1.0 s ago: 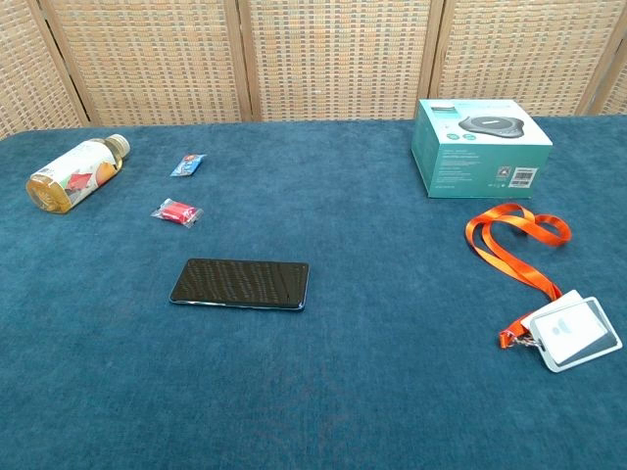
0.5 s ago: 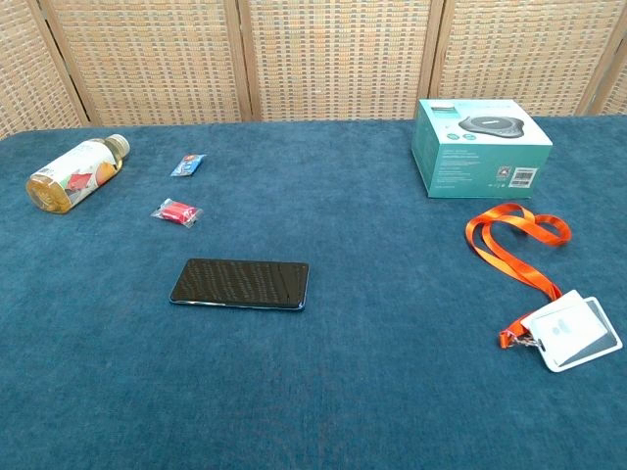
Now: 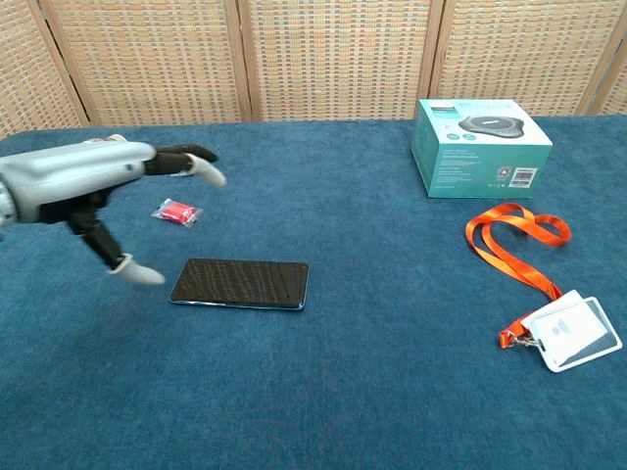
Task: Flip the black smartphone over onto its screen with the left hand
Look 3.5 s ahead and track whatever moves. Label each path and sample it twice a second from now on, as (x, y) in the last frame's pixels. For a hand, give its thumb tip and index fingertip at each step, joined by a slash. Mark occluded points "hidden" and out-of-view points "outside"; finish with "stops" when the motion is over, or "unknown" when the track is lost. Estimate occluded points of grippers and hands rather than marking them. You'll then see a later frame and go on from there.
black smartphone with light blue back: (241, 284) (241, 284) (241, 284) (241, 284) (263, 268) (306, 237) (277, 230) (231, 257)
robot hand: (162, 280)/(223, 183) (251, 292)/(295, 218) (264, 316)/(296, 255) (264, 320)/(291, 263) (283, 294)/(307, 239) (312, 250)/(325, 189) (275, 242)/(284, 186) (210, 244)/(216, 172)

